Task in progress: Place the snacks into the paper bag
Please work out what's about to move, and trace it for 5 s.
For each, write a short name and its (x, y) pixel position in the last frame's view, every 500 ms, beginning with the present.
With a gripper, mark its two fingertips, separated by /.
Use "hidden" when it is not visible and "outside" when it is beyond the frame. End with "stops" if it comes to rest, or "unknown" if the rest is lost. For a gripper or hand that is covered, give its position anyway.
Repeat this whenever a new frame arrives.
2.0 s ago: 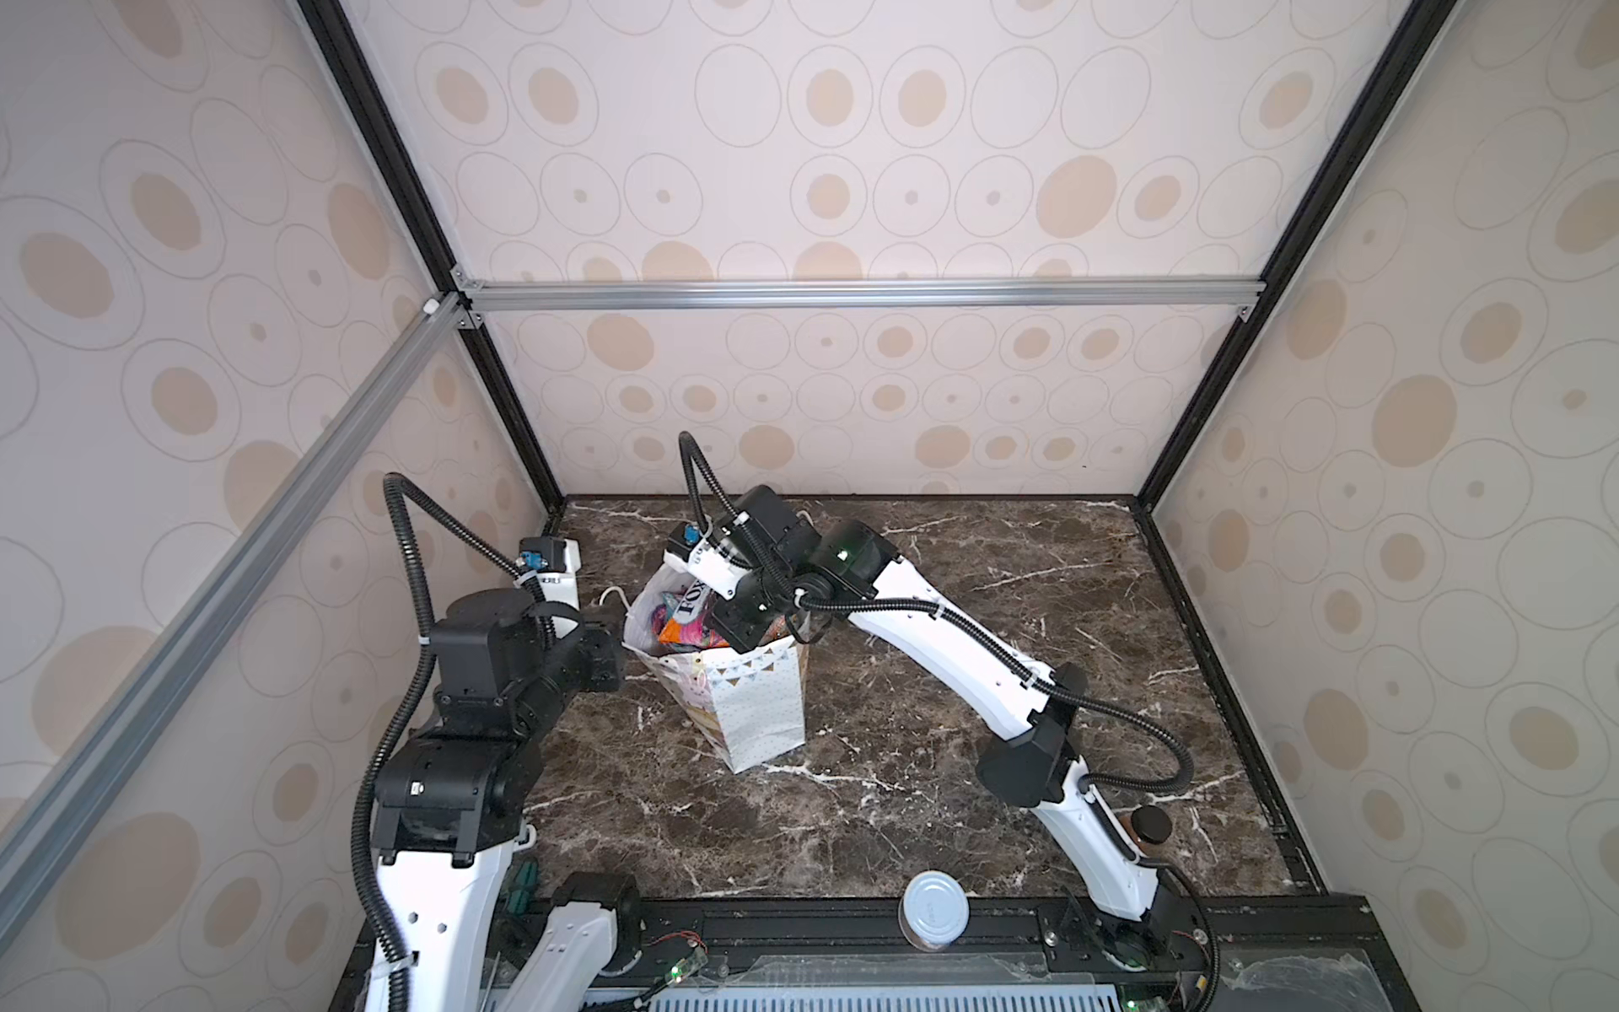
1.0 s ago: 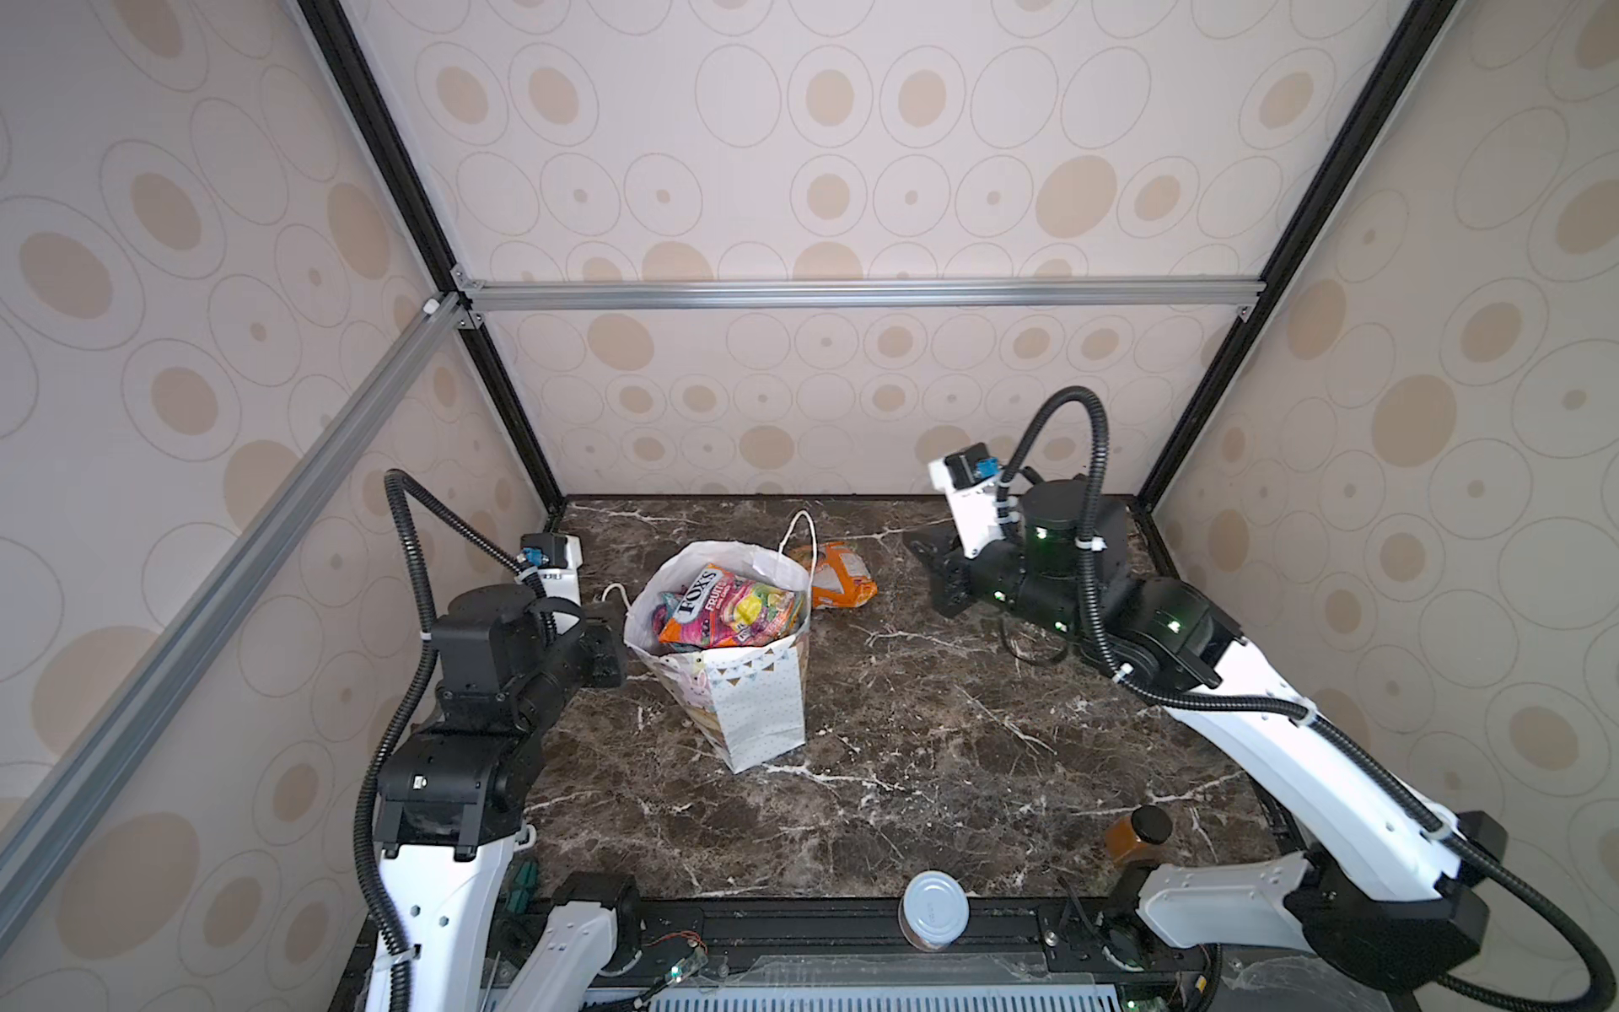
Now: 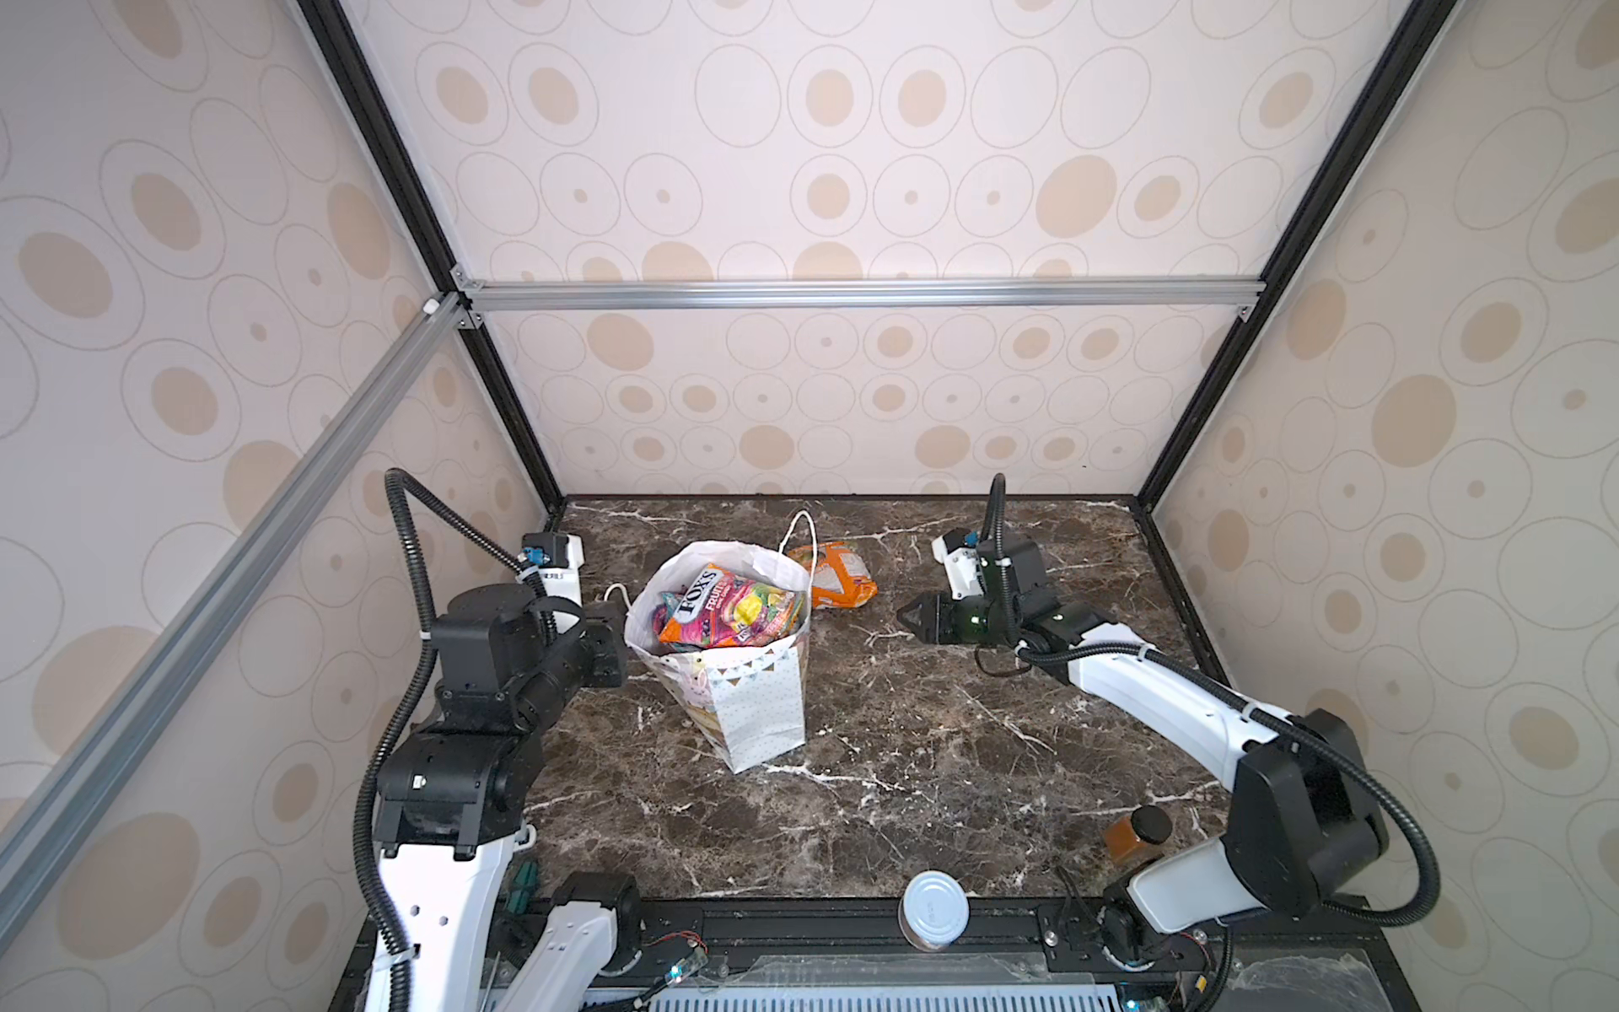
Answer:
orange snack packet: (835, 577) (835, 577) (835, 577) (835, 577) (835, 577) (835, 577) (835, 577) (835, 577) (856, 602) (863, 612) (864, 615)
right gripper: (895, 610)/(913, 635) (875, 607)/(890, 630) (865, 593)/(880, 616) (863, 589)/(878, 612) (858, 584)/(873, 607) (855, 584)/(870, 605) (855, 589)/(864, 600) (859, 592)/(863, 598) (885, 619)/(887, 624) (892, 624)/(891, 635) (890, 619)/(885, 639)

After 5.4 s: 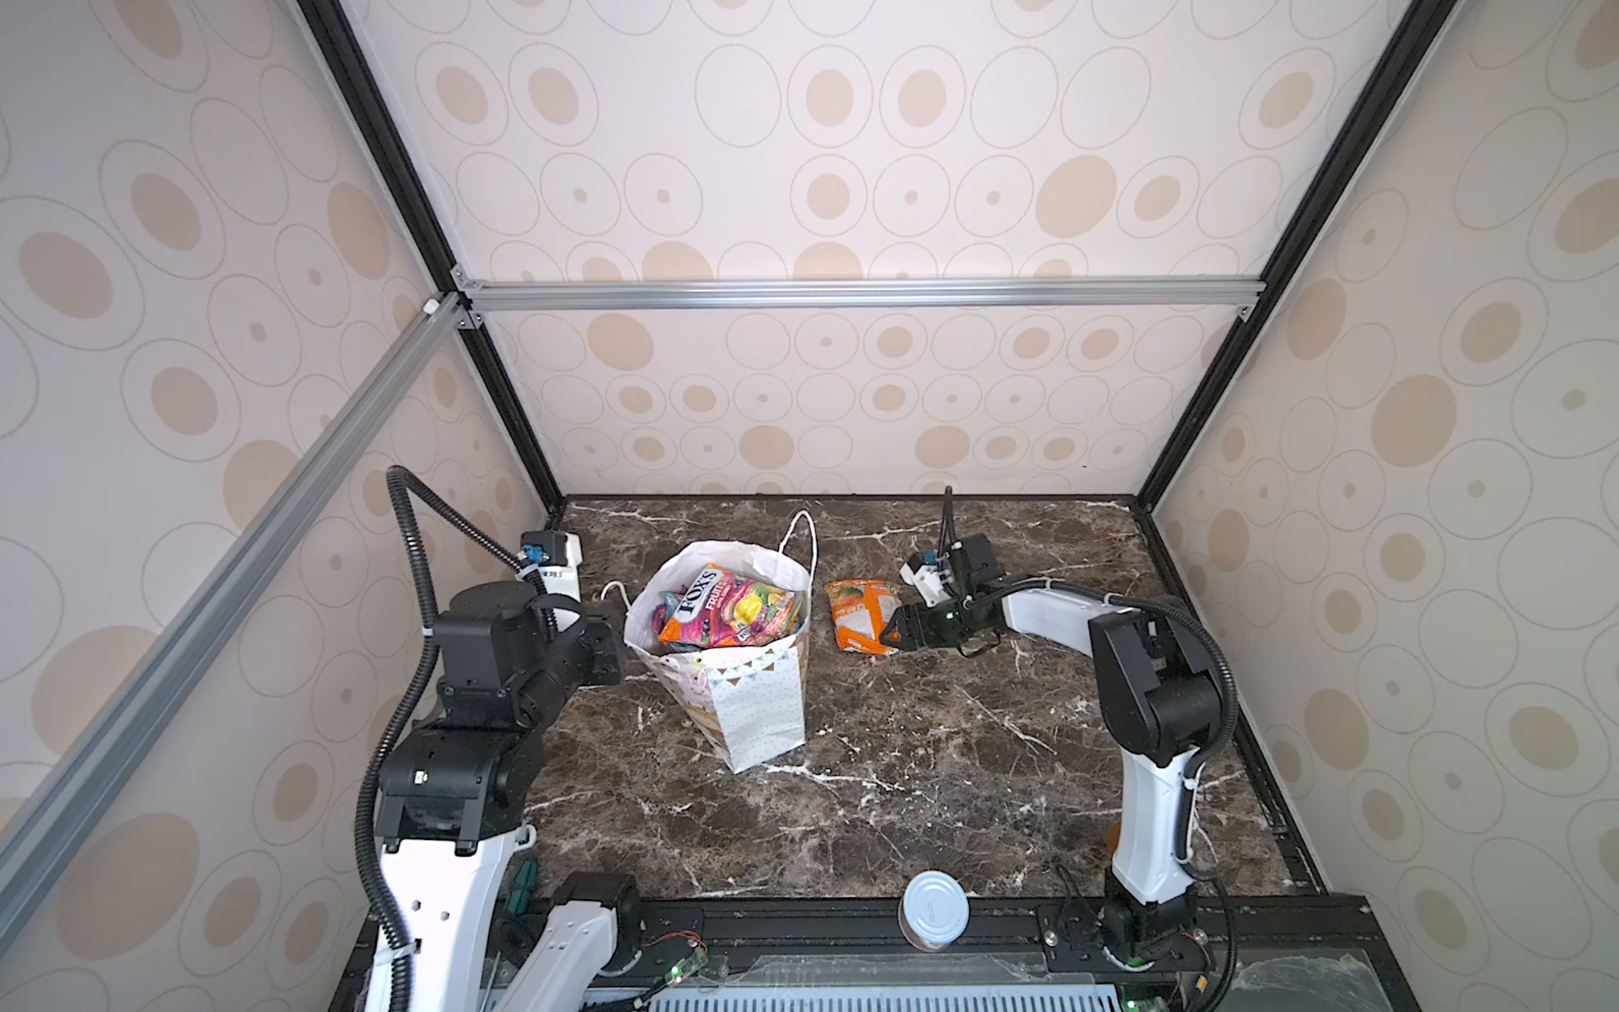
orange snack packet: (865, 617) (863, 615) (863, 615) (887, 608) (895, 591) (900, 573) (867, 563) (815, 560) (752, 564) (701, 567) (697, 560)
right gripper: (888, 615)/(880, 643) (886, 622)/(880, 640) (888, 629)/(887, 636) (899, 612)/(901, 620) (907, 589)/(909, 596) (914, 564)/(917, 572) (885, 554)/(888, 561) (834, 551)/(836, 558) (768, 550)/(771, 557) (717, 574)/(721, 580) (698, 579)/(703, 584)

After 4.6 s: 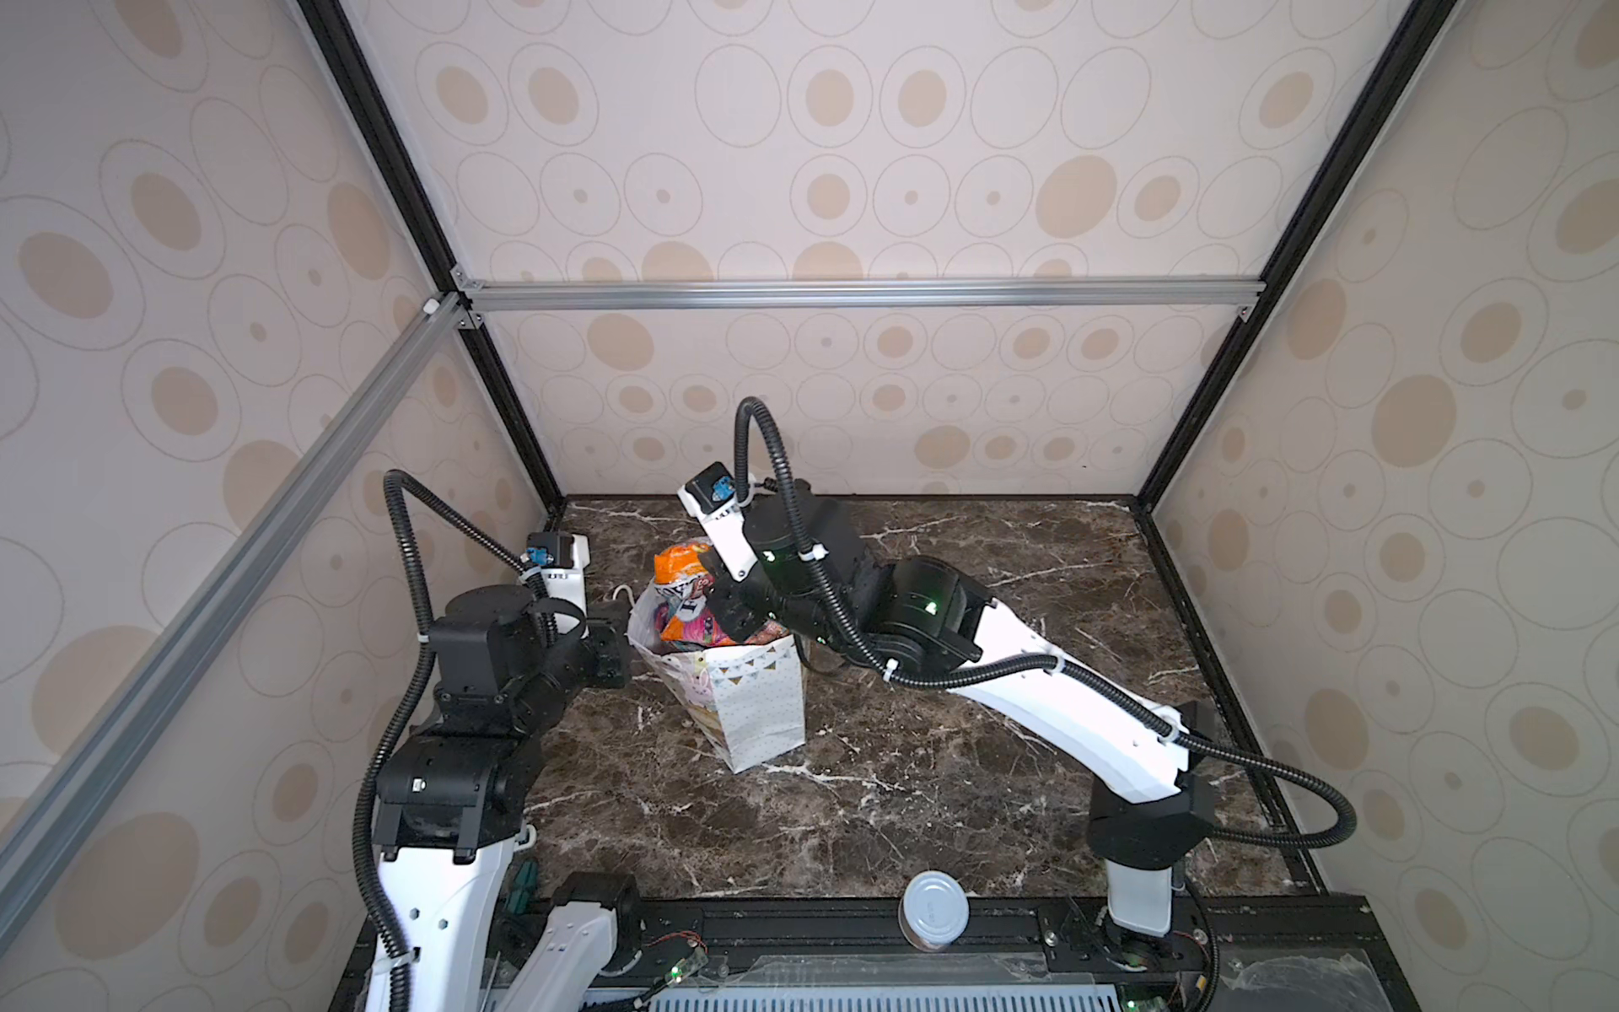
orange snack packet: (688, 569) (701, 557) (707, 561) (710, 570) (718, 564) (715, 571) (715, 588) (716, 592) stops
right gripper: (703, 584)/(708, 589) (696, 577)/(701, 582) (696, 575)/(701, 580) (698, 595)/(705, 600) (691, 579)/(713, 595) (700, 570)/(724, 593) (711, 588)/(732, 611) (711, 599)/(732, 619) (709, 583)/(729, 604) (700, 600)/(718, 620) (700, 607)/(718, 627)

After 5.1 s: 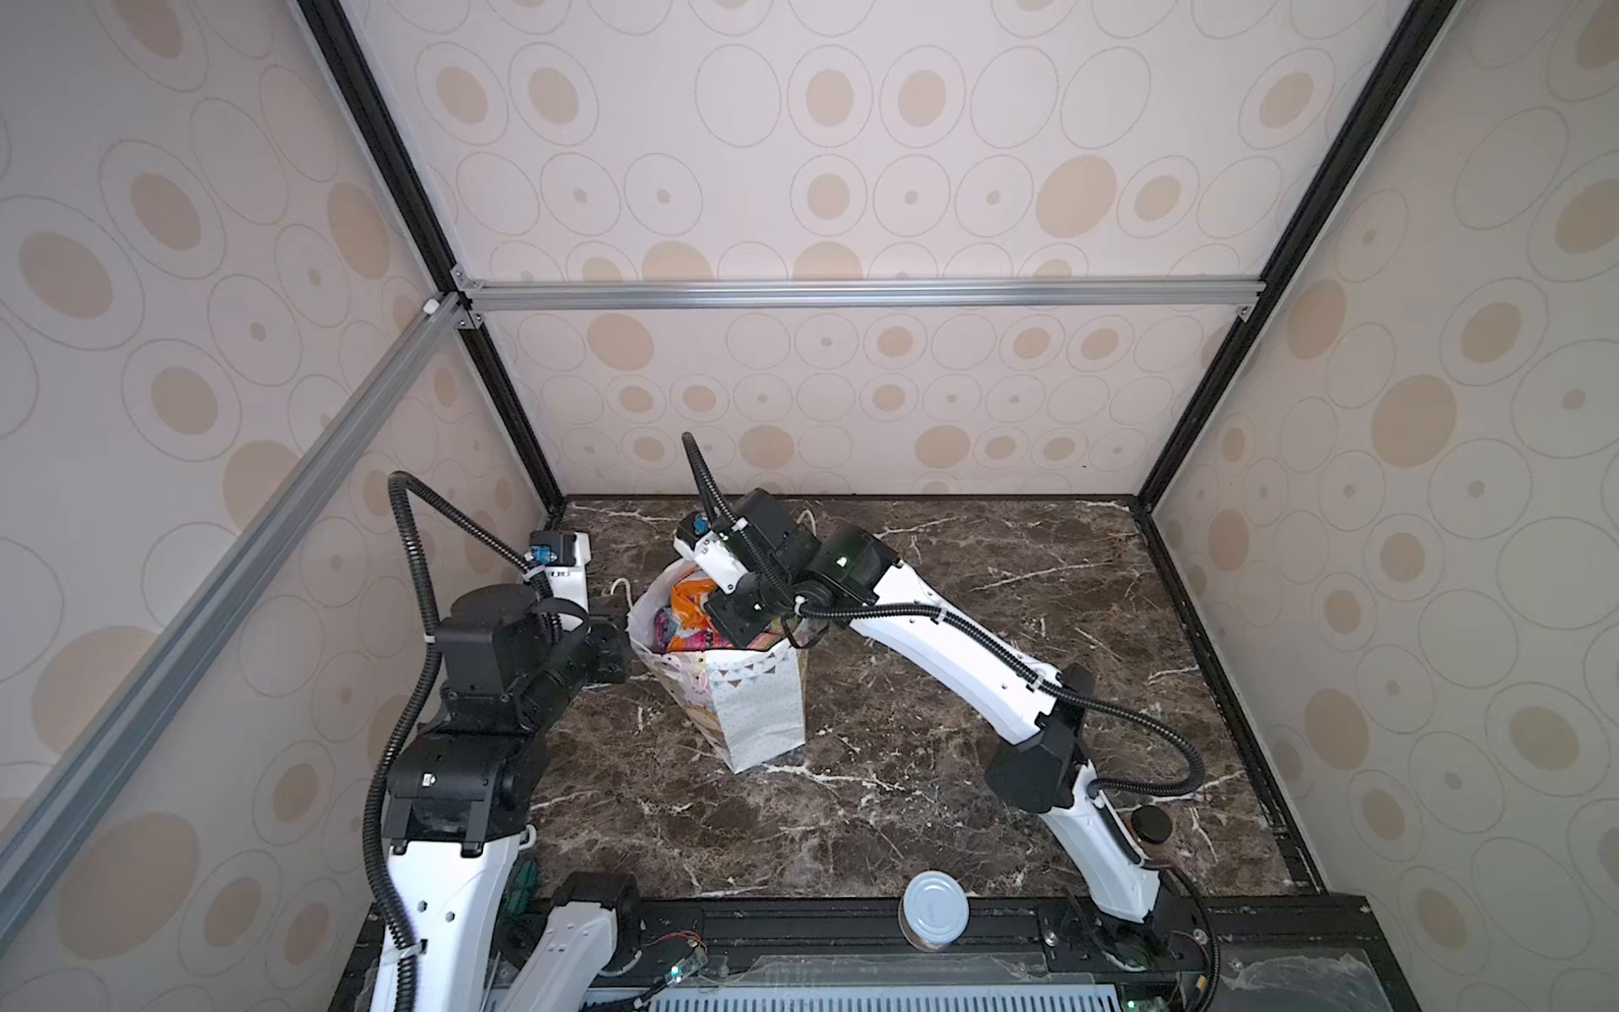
orange snack packet: (716, 602) (724, 600) (724, 600) (724, 600) (725, 595) (745, 583) (834, 561) (890, 580) stops
white paper bag: (726, 655) (726, 655) (726, 655) (726, 655) (729, 652) (751, 642) (832, 623) (880, 635) stops
pink candy packet: (721, 625) (724, 622) (724, 622) (724, 622) (725, 618) (744, 607) (829, 588) (875, 602) stops
left gripper: (630, 635)/(632, 643) (632, 635)/(635, 643) (630, 635)/(632, 643) (630, 635)/(632, 643) (638, 617)/(640, 624) (669, 580)/(672, 587) (765, 536)/(768, 544) (792, 548)/(795, 561) (756, 507)/(758, 545) (655, 562)/(670, 588) (506, 695)/(544, 681)
right gripper: (701, 607)/(718, 627) (766, 529)/(787, 552) (809, 552)/(830, 577) (790, 545)/(813, 577) (794, 550)/(809, 570) (823, 552)/(828, 559) (902, 547)/(907, 555) (965, 563)/(971, 578) (997, 531)/(1009, 574) (1030, 569)/(1039, 617) (1066, 657)/(1064, 694)

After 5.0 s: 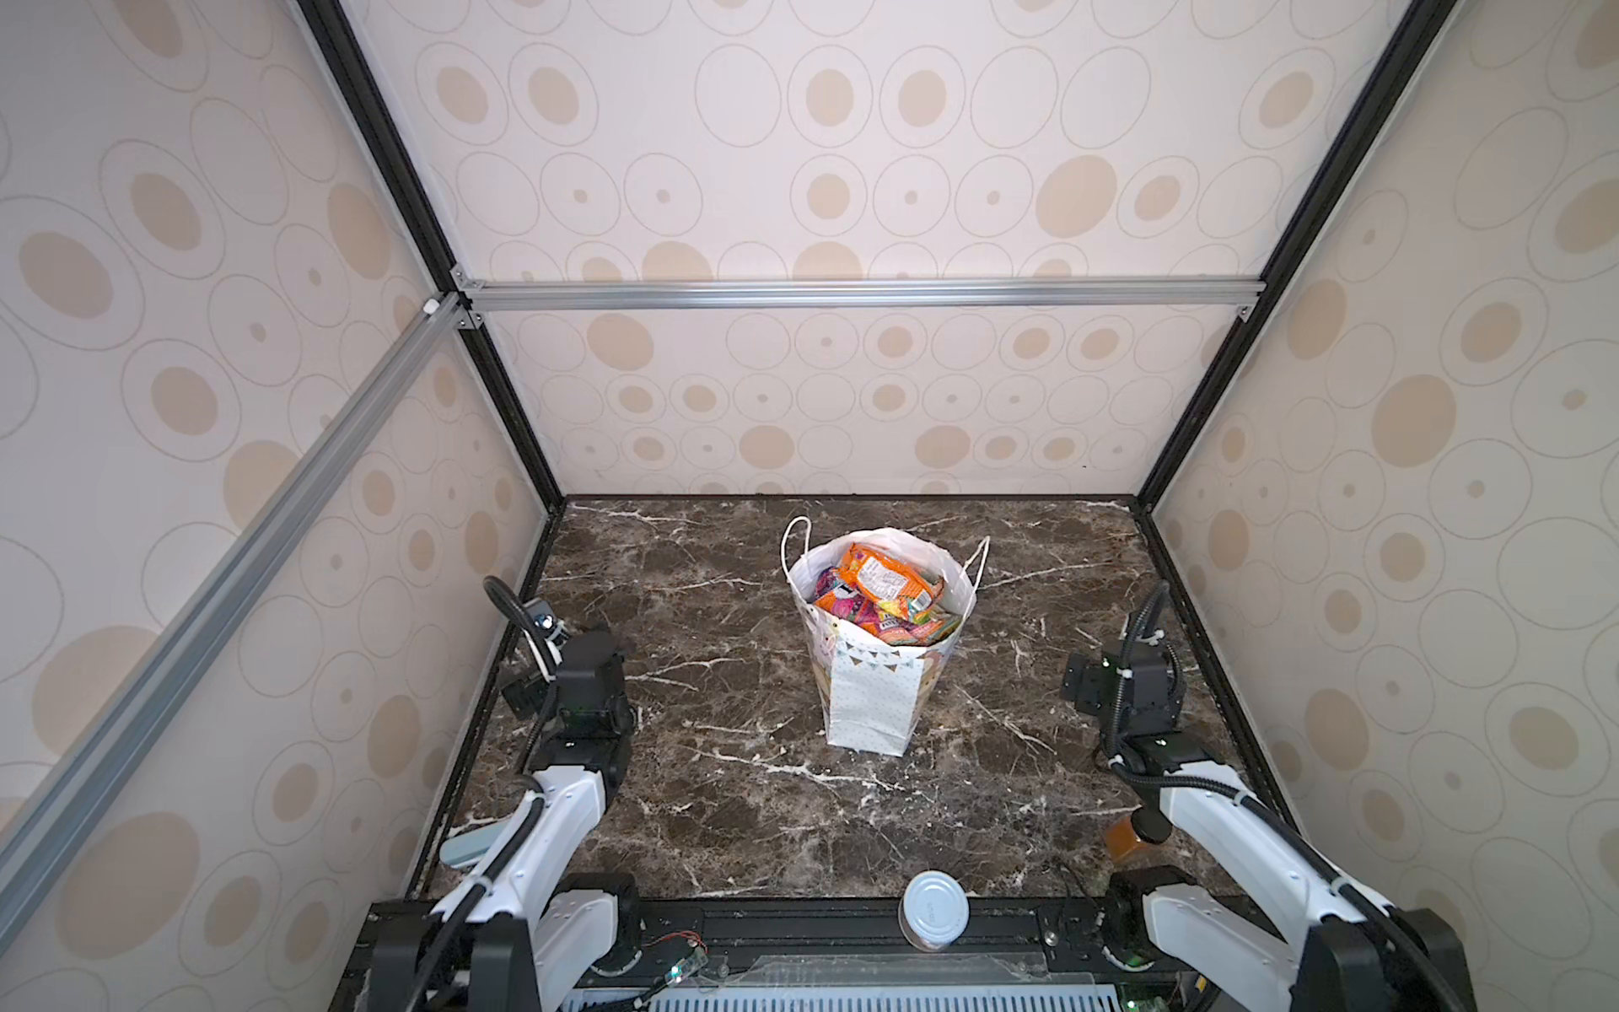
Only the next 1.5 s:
left gripper: (503, 688)/(541, 676) (578, 697)/(618, 678) (630, 651)/(673, 640) (635, 640)/(678, 635)
right gripper: (1068, 658)/(1065, 696) (1046, 647)/(1040, 683) (1031, 638)/(1023, 676) (1027, 632)/(1019, 670)

